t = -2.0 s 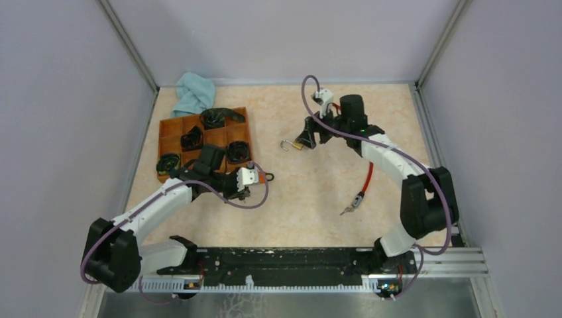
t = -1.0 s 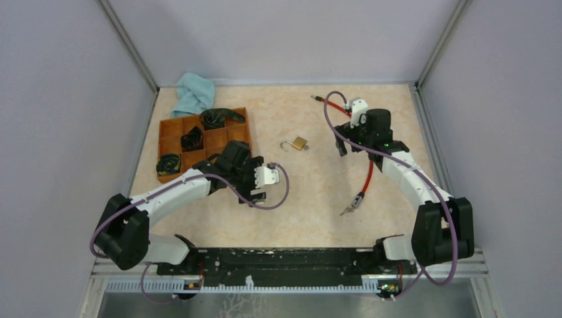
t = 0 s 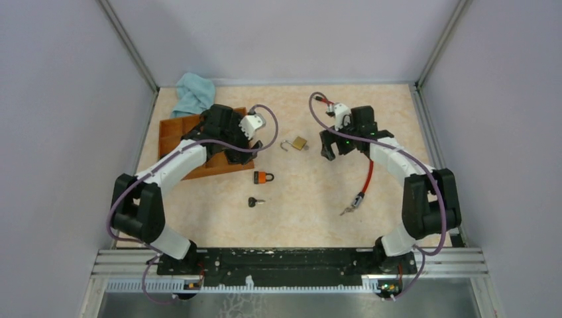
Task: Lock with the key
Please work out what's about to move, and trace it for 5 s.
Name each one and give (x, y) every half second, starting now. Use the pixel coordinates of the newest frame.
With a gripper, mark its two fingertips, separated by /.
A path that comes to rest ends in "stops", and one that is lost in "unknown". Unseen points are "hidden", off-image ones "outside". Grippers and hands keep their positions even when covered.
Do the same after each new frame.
brass padlock: (298, 143) (298, 143) (298, 143) (297, 145) (298, 148) (297, 151) (296, 155) stops
robot's left gripper: (243, 137)/(256, 156) (230, 134)/(245, 151) (224, 136)/(240, 154) (222, 138)/(238, 156) (227, 137)/(243, 155) (254, 135)/(261, 152) (278, 147)/(279, 156) (285, 159)/(285, 164) stops
robot's right gripper: (322, 153)/(340, 143) (300, 152)/(314, 138) (296, 152)/(307, 138) (298, 149)/(303, 141) (302, 152)/(307, 143) (302, 140)/(307, 129) (299, 160)/(303, 149) (298, 162)/(301, 151) stops

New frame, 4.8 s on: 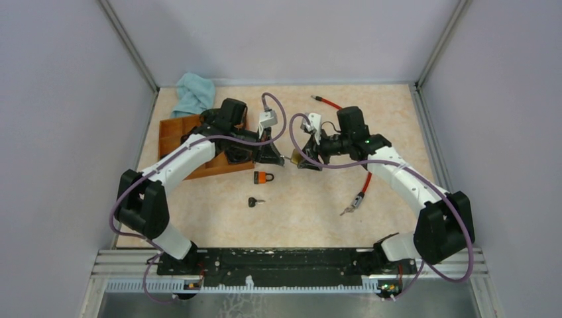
robot's left gripper: (284, 162)/(284, 162) (284, 158)/(284, 158) (285, 152)/(285, 152) (285, 152)/(285, 152) (286, 150)/(286, 150) (286, 148)/(286, 148) (286, 147)/(286, 149) (284, 148)/(284, 151) (285, 150)/(285, 150) (287, 149)/(287, 149) (289, 152)/(289, 152)
robot's right gripper: (298, 164)/(300, 153) (295, 165)/(299, 149) (295, 162)/(300, 143) (295, 156)/(298, 146) (295, 152)/(297, 144) stops

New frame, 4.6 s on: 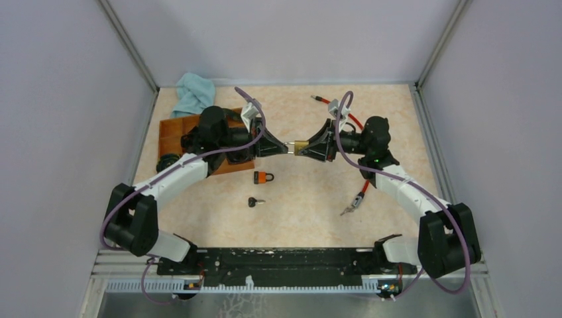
brass padlock: (298, 148) (298, 149) (298, 150) (298, 151) (296, 156) (294, 159) (293, 158) (289, 156) (289, 155) (287, 151) (281, 144)
robot's left gripper: (288, 150)/(288, 150) (290, 152)/(290, 152) (291, 154)/(291, 154) (291, 155)/(291, 155) (291, 157)/(291, 157) (293, 154)/(293, 154) (291, 154)/(291, 154) (285, 148)/(285, 148) (285, 148)/(285, 148) (285, 147)/(285, 147) (274, 136)/(274, 136)
robot's right gripper: (297, 150)/(297, 147) (296, 151)/(297, 148) (296, 152)/(297, 149) (295, 154)/(296, 150) (292, 160)/(292, 157) (290, 165)/(290, 162) (288, 169)/(290, 157) (290, 170)/(292, 159) (291, 167)/(292, 161) (291, 163)/(291, 162) (295, 159)/(295, 159)

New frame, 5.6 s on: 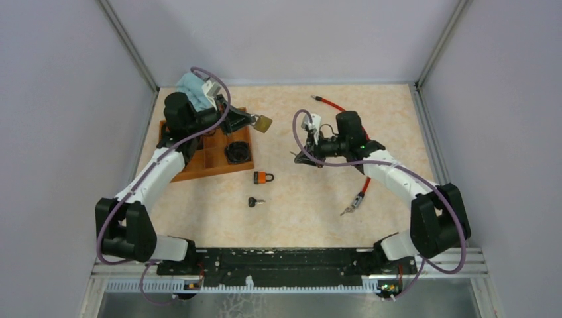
brass padlock: (262, 123) (259, 124) (257, 127) (257, 130) (257, 133) (266, 146) (294, 180) stops
small silver key: (294, 155) (288, 194) (288, 203) stops
robot's left gripper: (255, 118)/(255, 118) (252, 118)/(252, 118) (250, 121)/(250, 121) (251, 126)/(251, 126) (251, 129)/(251, 129) (262, 142)/(262, 142) (292, 174)/(292, 174) (293, 170)/(295, 171) (286, 171)/(289, 173) (277, 145)/(285, 156) (274, 147)/(280, 165)
robot's right gripper: (294, 160)/(294, 159) (289, 203)/(289, 202) (290, 209)/(290, 209) (291, 207)/(291, 205) (291, 209)/(293, 195) (301, 181)/(308, 162) (332, 148)/(347, 132) (334, 150)/(351, 135) (337, 151)/(355, 137) (349, 144)/(367, 133) (351, 134)/(363, 127)

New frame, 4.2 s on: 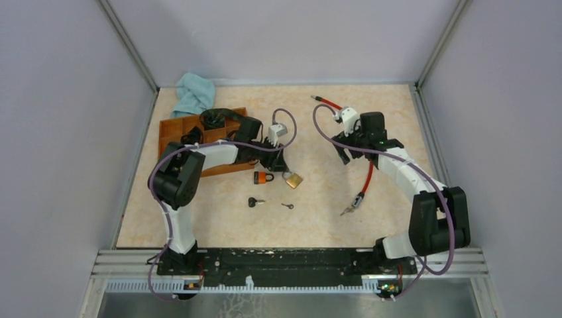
red cable lock: (371, 149) (371, 150) (372, 150) (375, 159) (368, 182) (363, 190) (363, 190) (362, 191) (353, 198) (345, 209) (349, 223)
robot's left gripper: (283, 164)/(288, 169) (273, 141)/(282, 154) (275, 151)/(280, 169) (279, 154)/(283, 173) (311, 165)/(314, 185) (337, 201)/(338, 220) (344, 232)/(345, 253) (342, 231)/(341, 249) (305, 221)/(304, 222) (291, 226)/(290, 228) (298, 224)/(297, 226)
robot's right gripper: (341, 154)/(358, 141) (352, 136)/(366, 128) (358, 134)/(366, 130) (370, 144)/(372, 144) (363, 175)/(366, 175) (363, 172)/(376, 168) (364, 170)/(378, 167) (363, 173)/(377, 170) (359, 164)/(372, 160) (348, 151)/(358, 148) (362, 157)/(362, 156)

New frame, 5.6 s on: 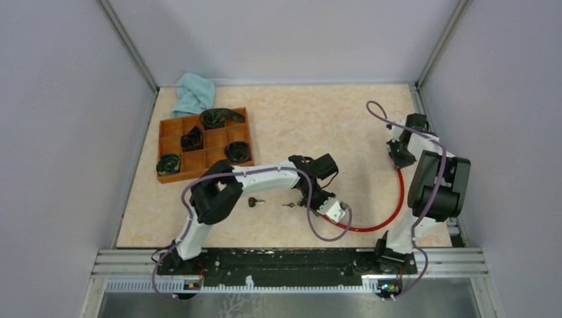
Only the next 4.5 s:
red cable lock: (372, 228) (364, 218) (344, 212) (336, 202) (332, 192) (330, 185) stops
robot's left gripper: (320, 213)/(319, 214) (322, 185)/(318, 190) (317, 158)/(312, 170) (302, 143)/(303, 159) (280, 139)/(285, 156) (272, 149)/(282, 163) (275, 155)/(286, 163) (283, 149)/(294, 155) (294, 140)/(304, 148) (297, 139)/(303, 143)
robot's right gripper: (398, 168)/(399, 168) (403, 169)/(404, 169) (382, 170)/(382, 170) (375, 160)/(375, 161) (391, 150)/(392, 151) (389, 152)/(390, 152) (389, 152)/(389, 152) (383, 151)/(384, 151) (375, 154)/(376, 154) (374, 154)/(374, 154)

